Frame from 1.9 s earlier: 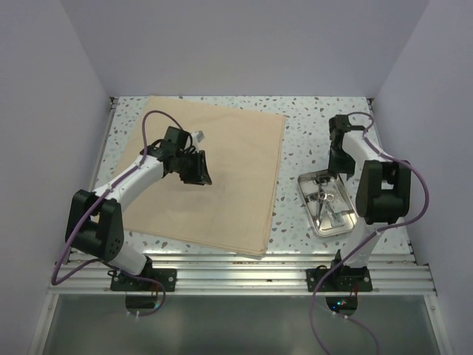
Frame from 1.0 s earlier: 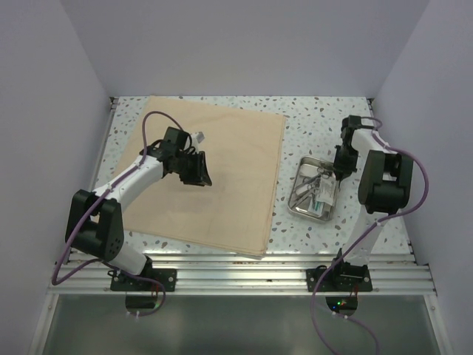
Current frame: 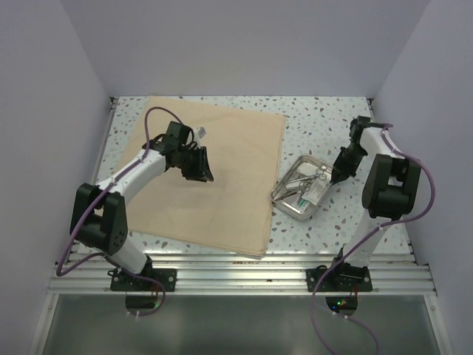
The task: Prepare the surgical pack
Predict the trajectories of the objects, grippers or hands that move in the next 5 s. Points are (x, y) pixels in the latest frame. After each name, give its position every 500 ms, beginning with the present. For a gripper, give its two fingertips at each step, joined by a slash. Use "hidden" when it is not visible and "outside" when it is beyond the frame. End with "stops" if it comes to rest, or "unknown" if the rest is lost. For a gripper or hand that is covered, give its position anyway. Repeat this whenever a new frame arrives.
metal instrument tray: (302, 188) (303, 186) (303, 184) (303, 183) (306, 183) (308, 183) (288, 178) (247, 169) (216, 168) (201, 169) (202, 166)
robot's left gripper: (207, 180)/(213, 179) (207, 177)/(213, 176) (207, 173)/(212, 172) (217, 174)/(224, 173) (270, 169)/(281, 171) (281, 177)/(284, 177) (289, 173)/(289, 173) (236, 161)/(236, 161) (188, 162)/(188, 162) (181, 162)/(184, 163) (179, 142)/(190, 142)
robot's right gripper: (332, 183)/(333, 183) (333, 184)/(335, 185) (331, 180)/(332, 181) (333, 181)/(334, 182) (333, 181)/(334, 182) (333, 181)/(335, 182) (340, 171)/(341, 172) (285, 161)/(287, 162) (234, 167)/(235, 168) (227, 170)/(229, 172) (221, 176)/(237, 179)

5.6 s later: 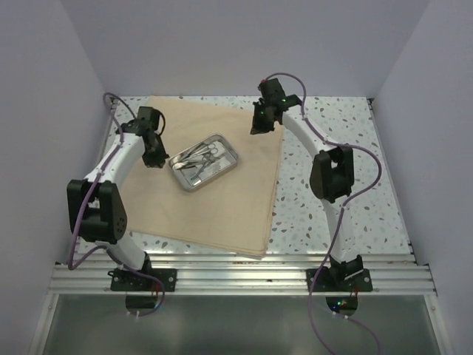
metal instrument tray: (203, 162) (210, 164) (217, 167) (223, 169) (224, 170) (225, 171) (224, 173) (224, 174) (221, 177) stops
beige wrapping cloth: (200, 175) (206, 178) (213, 180) (219, 182) stops
robot's left gripper: (162, 166)/(162, 166) (168, 185)/(168, 185) (179, 181)/(179, 181) (183, 180)/(184, 180) (179, 167)/(190, 162) (195, 170)/(204, 167) (196, 178)/(198, 178) (193, 181)/(194, 180) (190, 184)/(192, 184) stops
robot's right gripper: (252, 133)/(252, 133) (259, 147)/(259, 147) (281, 161)/(281, 161) (289, 181)/(289, 181) (265, 152)/(281, 154) (249, 166)/(264, 166) (254, 169)/(255, 169) (251, 171)/(252, 171) (248, 173)/(249, 173) stops

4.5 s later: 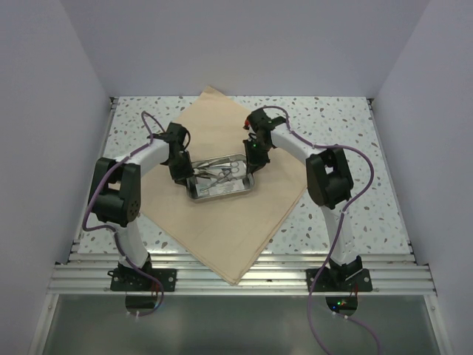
robot's left gripper: (189, 185)/(194, 183) (189, 185)/(195, 183) (190, 183)/(195, 181) (186, 183)/(200, 178) (177, 173)/(195, 167) (171, 183)/(188, 176) (172, 186)/(188, 179) stops
robot's right gripper: (248, 173)/(249, 173) (247, 173)/(250, 173) (246, 173)/(251, 173) (243, 170)/(253, 169) (248, 161)/(268, 159) (256, 238)/(276, 236) (237, 270)/(257, 275) (224, 272)/(239, 283) (230, 271)/(245, 283) (214, 270)/(226, 281) (231, 272)/(241, 280)

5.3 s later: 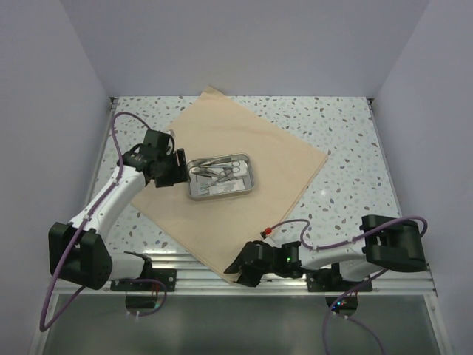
beige wrapping cloth: (220, 183) (220, 183) (220, 183) (220, 182) (218, 169) (216, 161) stops
robot's left gripper: (174, 183)/(190, 180) (174, 183)/(190, 180) (174, 184)/(190, 181) (174, 184)/(190, 181) (173, 175)/(189, 172) (171, 168)/(187, 163) (175, 163)/(191, 159) stops
robot's right gripper: (225, 272)/(234, 280) (238, 273)/(238, 273) (228, 267)/(238, 276) (232, 272)/(232, 272) (223, 206)/(224, 206) (220, 148)/(220, 148) (211, 148)/(211, 148) (211, 146)/(211, 146) (210, 146)/(211, 146) stops

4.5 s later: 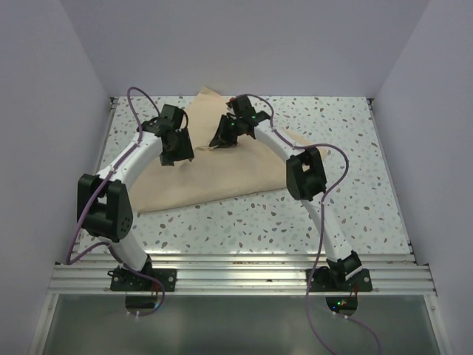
robot's left gripper: (175, 164)/(190, 160) (175, 165)/(191, 161) (176, 166)/(191, 162) (182, 163)/(194, 160) (185, 162)/(194, 159) (179, 174)/(185, 172) (179, 186)/(184, 184) (180, 207)/(180, 207) (178, 198)/(178, 198) (172, 205)/(172, 205) (145, 206)/(145, 206)
robot's right gripper: (211, 145)/(212, 146) (208, 143)/(212, 145) (204, 126)/(214, 132) (226, 125)/(235, 128) (226, 129)/(226, 129) (212, 146)/(212, 146) stops

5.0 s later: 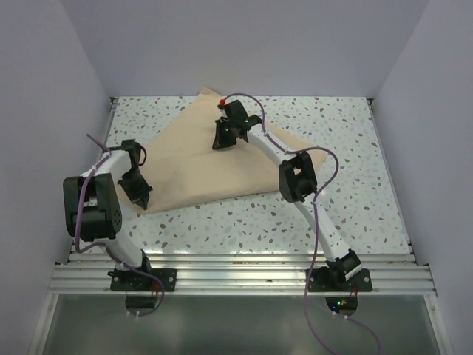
robot's left gripper: (145, 208)/(145, 208) (158, 179)/(158, 179) (152, 203)/(152, 203) (191, 145)/(191, 145) (215, 136)/(215, 136) (217, 148)/(217, 148) (217, 149)/(217, 149) (217, 149)/(217, 149) (217, 149)/(217, 149) (217, 149)/(217, 149) (181, 137)/(192, 130)
robot's right gripper: (214, 148)/(214, 148) (214, 148)/(214, 148) (214, 148)/(214, 148) (221, 141)/(222, 141) (270, 131)/(270, 132) (266, 177)/(266, 177) (266, 185)/(266, 185) (286, 178)/(286, 178) (277, 184)/(277, 184) (292, 178)/(292, 178) (261, 151)/(261, 151)

